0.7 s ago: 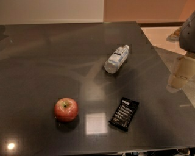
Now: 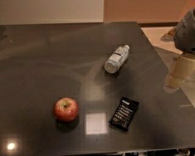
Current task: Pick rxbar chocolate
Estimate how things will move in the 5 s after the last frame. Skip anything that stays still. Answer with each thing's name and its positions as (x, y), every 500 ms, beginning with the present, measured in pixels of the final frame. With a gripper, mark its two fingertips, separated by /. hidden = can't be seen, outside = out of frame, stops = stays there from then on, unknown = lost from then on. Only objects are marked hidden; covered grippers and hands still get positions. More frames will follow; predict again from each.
black RXBAR chocolate bar: (124, 114) (124, 114) (124, 114) (124, 114) (124, 114) (124, 114) (124, 114) (124, 114) (125, 115) (127, 115) (127, 111)
robot gripper: (161, 40)/(168, 91) (145, 48)/(161, 98) (129, 61)/(154, 108) (115, 75)/(149, 118) (111, 83)/(150, 122) (108, 89)/(150, 125) (106, 94)/(150, 129) (110, 103)/(136, 125) (115, 110)/(132, 124) (118, 113)/(132, 124) (119, 110)/(132, 120)

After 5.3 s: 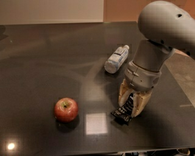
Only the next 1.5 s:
black RXBAR chocolate bar: (128, 108) (127, 97) (124, 84) (122, 74)
robot gripper: (120, 106)/(133, 117) (119, 95)/(131, 107) (116, 82)/(127, 93) (114, 71)/(124, 83)

